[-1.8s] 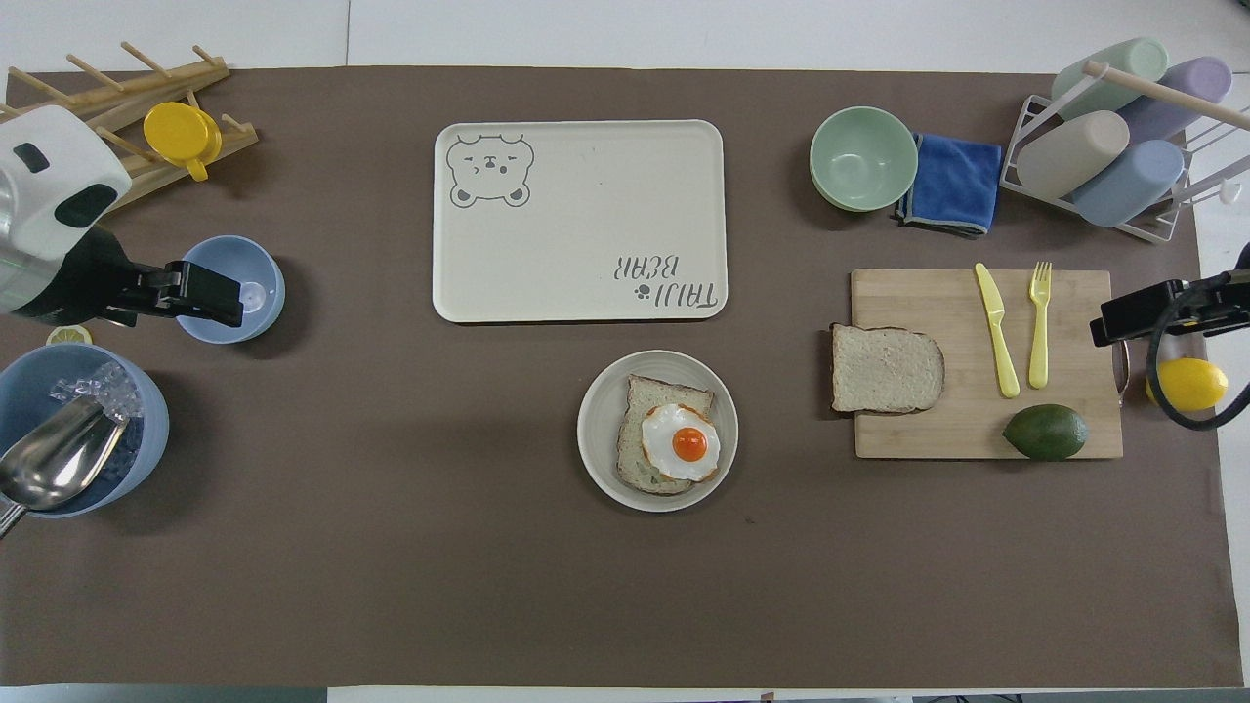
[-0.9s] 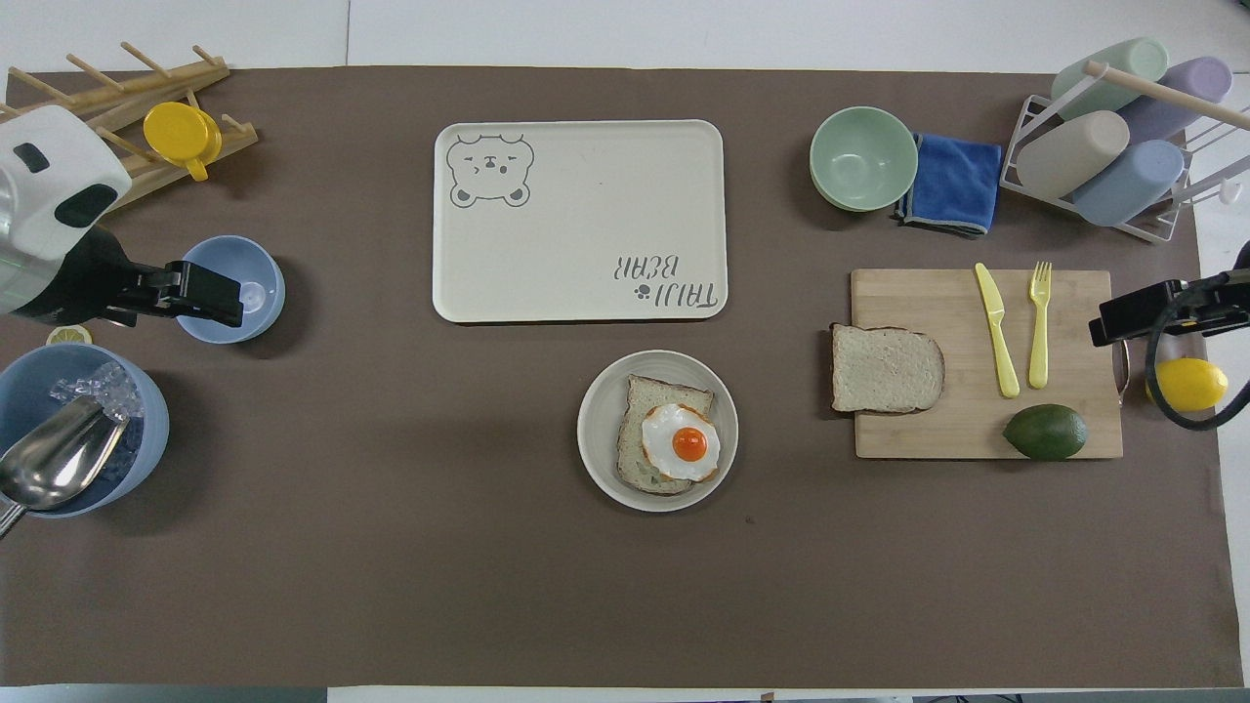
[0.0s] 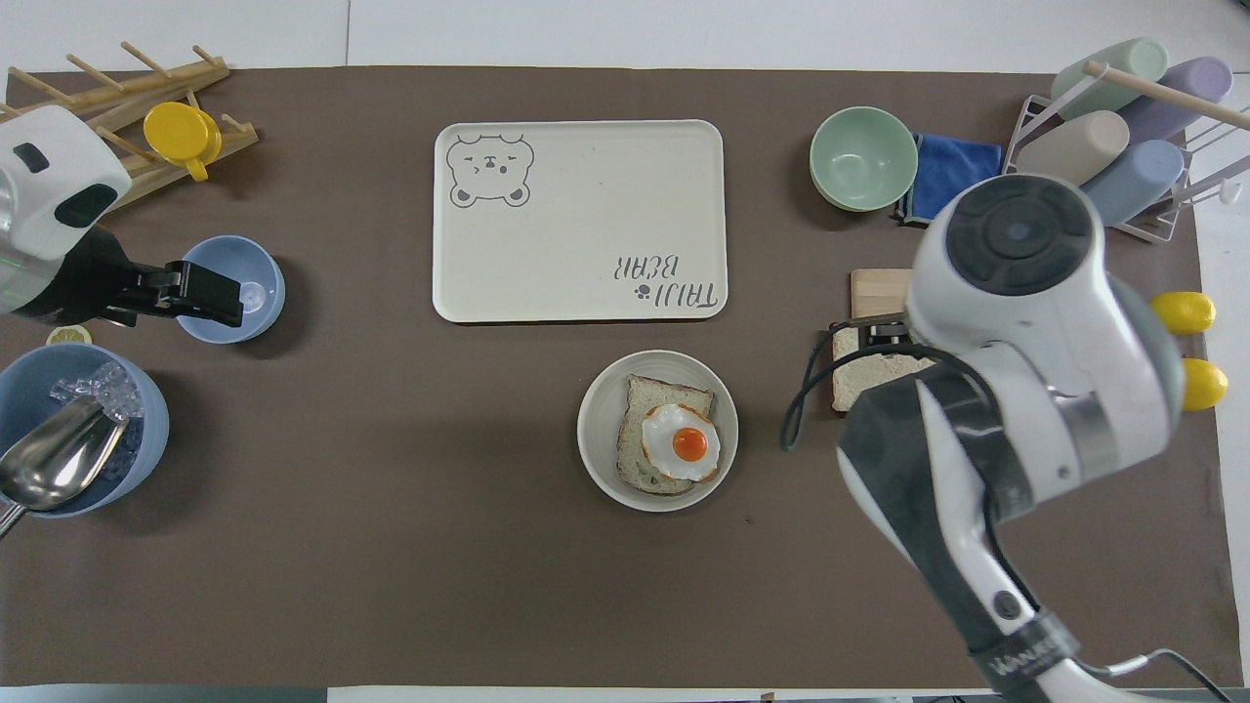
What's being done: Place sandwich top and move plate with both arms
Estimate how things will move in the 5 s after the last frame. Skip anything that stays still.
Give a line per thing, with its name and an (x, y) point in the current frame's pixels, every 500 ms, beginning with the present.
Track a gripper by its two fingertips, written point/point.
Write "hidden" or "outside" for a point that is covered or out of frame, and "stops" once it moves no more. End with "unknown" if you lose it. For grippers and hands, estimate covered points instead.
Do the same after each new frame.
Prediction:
plain bread slice: (887, 369) (887, 369) (887, 369) (887, 369) (879, 371) (846, 394) (784, 510) (695, 444) (689, 439) (682, 437) (673, 441)
robot's right gripper: (982, 341)/(888, 347) (836, 350)/(766, 352) (862, 350)/(793, 352) (880, 367)/(814, 370) (874, 378)/(849, 379) (857, 406)/(850, 406) (787, 521)/(779, 522) (712, 456)/(703, 456) (706, 449)/(698, 450) (687, 446)/(680, 447) (670, 447)/(642, 452)

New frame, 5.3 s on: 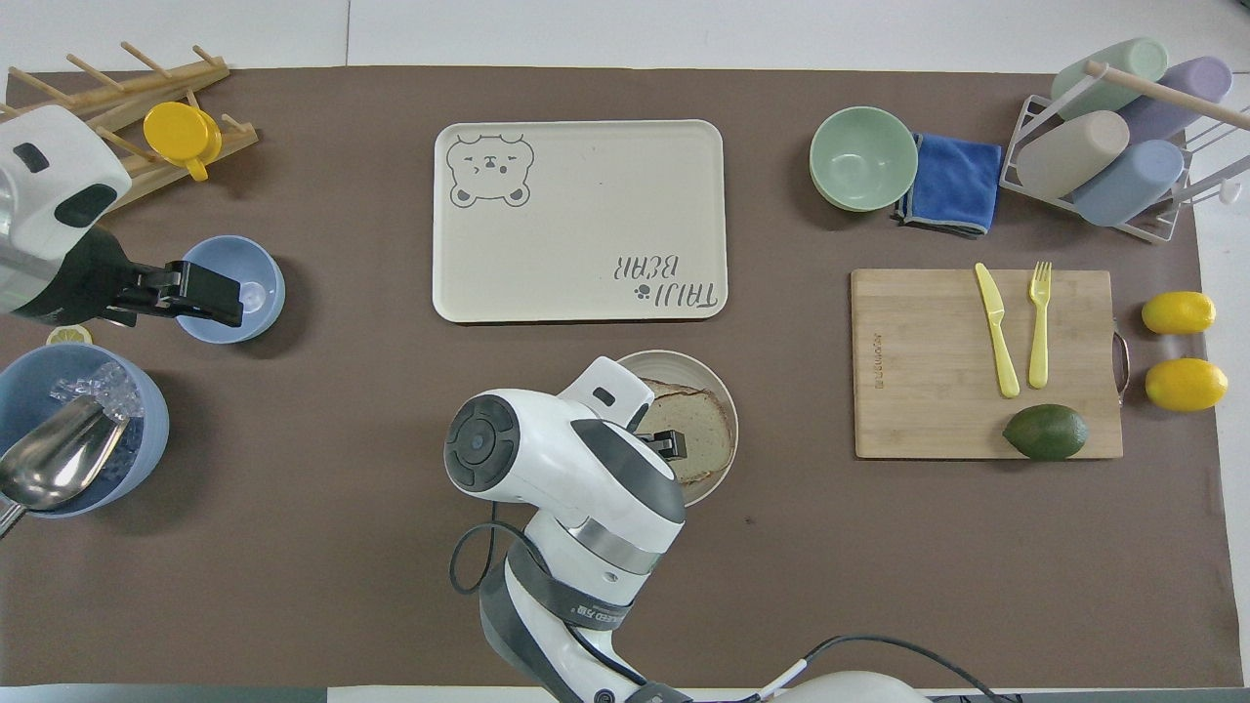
robot's left gripper: (231, 311)/(130, 312) (231, 311)/(130, 312) (231, 311)/(130, 312) (231, 311)/(130, 312) (231, 311)/(130, 312) (231, 311)/(130, 312) (231, 311)/(130, 312) (231, 311)/(130, 312) (230, 317)/(128, 317) (222, 318)/(119, 318) (310, 320)/(218, 321)
robot's right gripper: (669, 449)/(615, 458) (721, 394)/(641, 395) (972, 344)/(874, 330) (1119, 330)/(1010, 325) (1114, 322)/(1010, 324) (1145, 328)/(1043, 330) (1151, 329)/(1050, 331) (1165, 314)/(1065, 313) (1177, 308)/(1075, 306) (1168, 317)/(1067, 315) (1179, 321)/(1077, 318)

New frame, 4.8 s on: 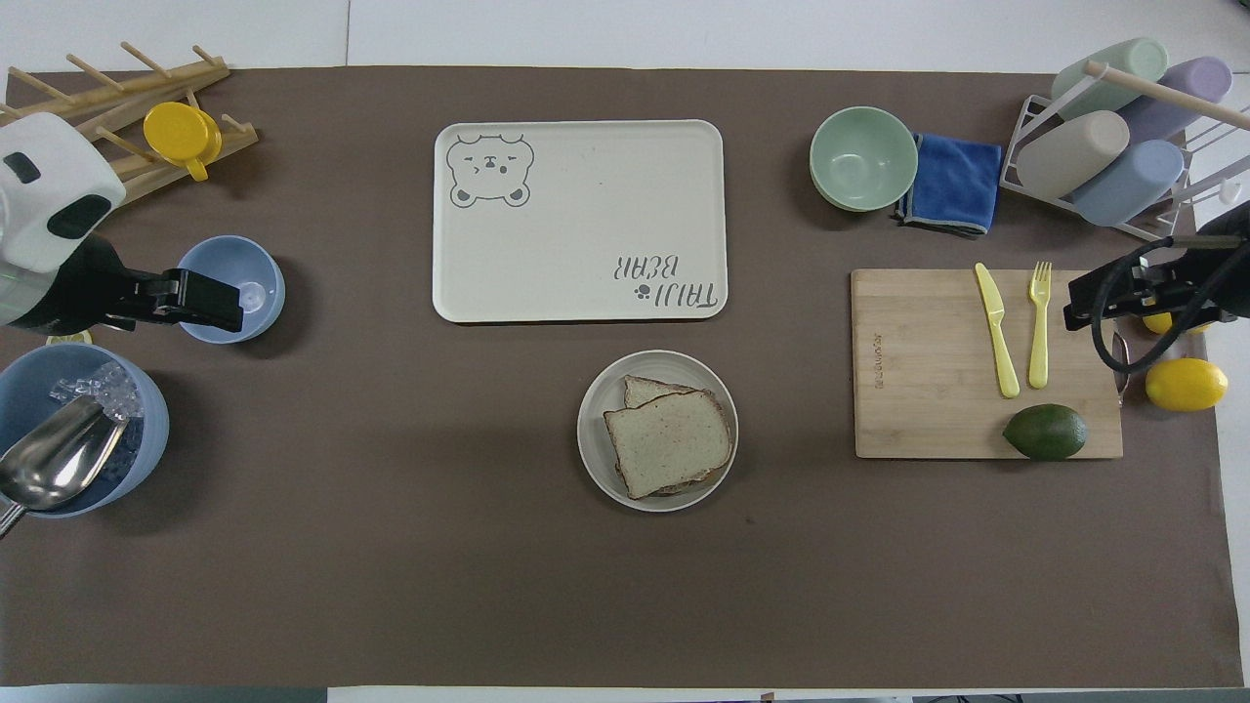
plain bread slice: (668, 443) (668, 443) (668, 443) (668, 443) (668, 443) (668, 443) (672, 446) (666, 443) (646, 396) (622, 320) (604, 253)
round white plate: (656, 430) (656, 430) (656, 430) (656, 430) (656, 430) (656, 430) (661, 432) (656, 430) (633, 387) (611, 316) (593, 251)
bread slice with fried egg: (666, 435) (666, 435) (666, 435) (666, 435) (666, 435) (666, 435) (670, 437) (665, 434) (643, 391) (619, 320) (600, 257)
robot's left gripper: (234, 316)/(133, 316) (431, 346)/(349, 345) (547, 389)/(475, 384) (581, 427)/(516, 425) (596, 444)/(549, 446) (612, 448)/(572, 451) (602, 446)/(579, 448) (592, 437)/(586, 437) (570, 405)/(566, 406) (533, 323)/(529, 325) (519, 265)/(515, 267)
robot's right gripper: (1173, 321)/(1072, 319) (1183, 324)/(1081, 321) (1170, 325)/(1068, 323) (1187, 335)/(1084, 331) (1191, 341)/(1087, 337) stops

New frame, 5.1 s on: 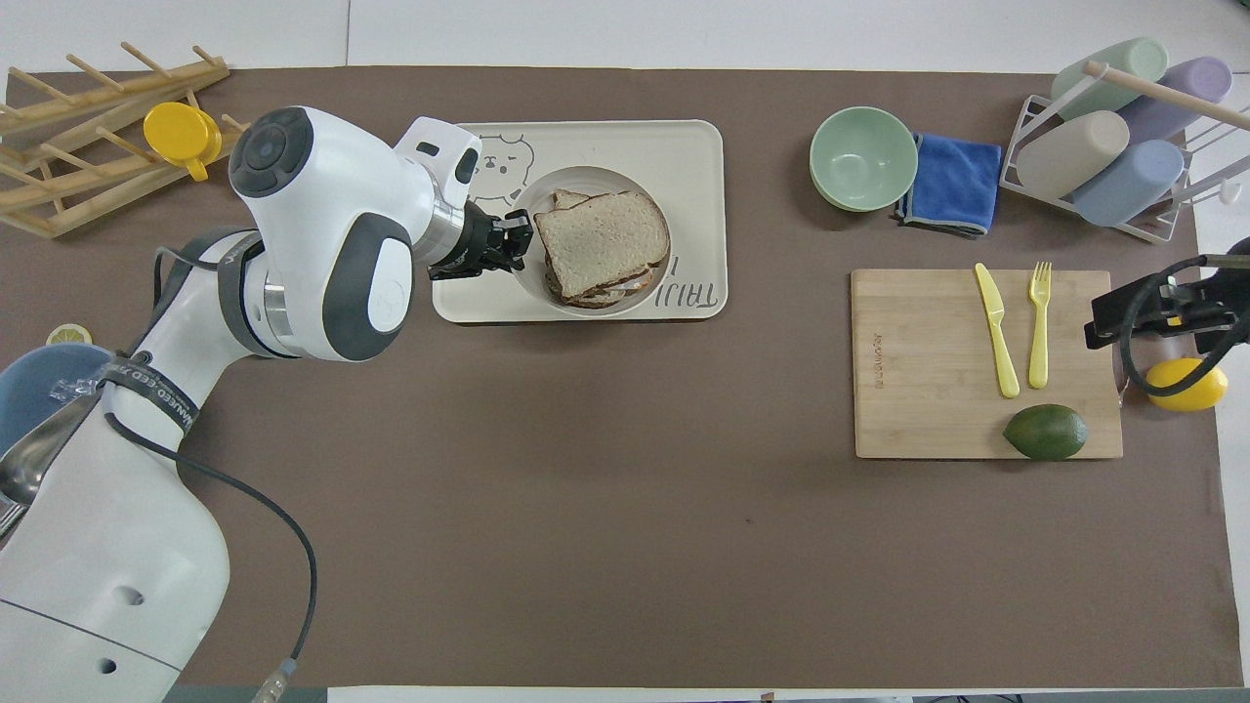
robot's left gripper: (516, 256)/(512, 257) (508, 244)/(504, 245) (506, 233)/(502, 234) (512, 230)/(480, 240) (465, 215)/(403, 232) (343, 224)/(265, 239) (268, 282)/(174, 291) (231, 368)/(128, 373) (233, 353)/(130, 358) (227, 342)/(123, 348) (223, 340)/(117, 345)
robot's right gripper: (1197, 341)/(1093, 337) (1197, 341)/(1093, 337) (1197, 341)/(1093, 337) (1197, 341)/(1093, 337) (1196, 341)/(1092, 337) (1196, 341)/(1092, 337) (1196, 341)/(1092, 337) (1196, 341)/(1092, 337) (1195, 341)/(1091, 337) (1188, 342)/(1085, 338) (1162, 339)/(1057, 340)

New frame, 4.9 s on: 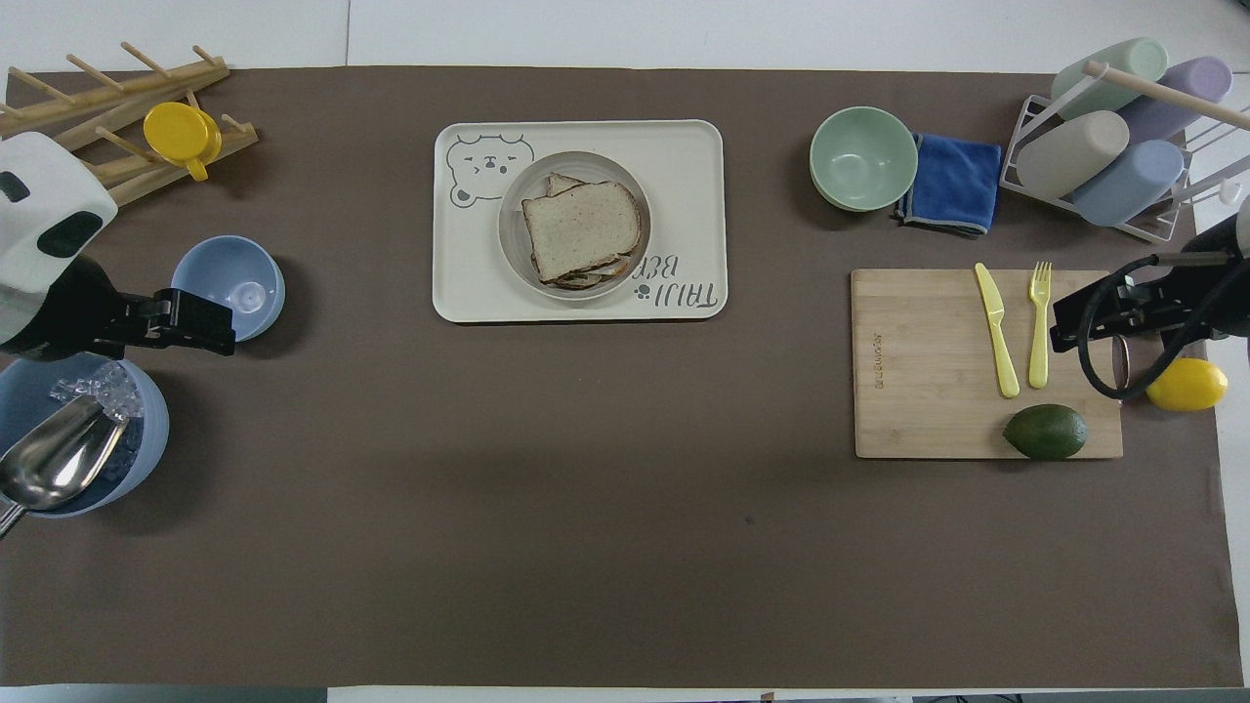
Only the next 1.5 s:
robot's right gripper: (1164, 339)/(1059, 340) (1110, 342)/(1005, 346) (1106, 346)/(1000, 343) (1128, 333)/(1022, 325)

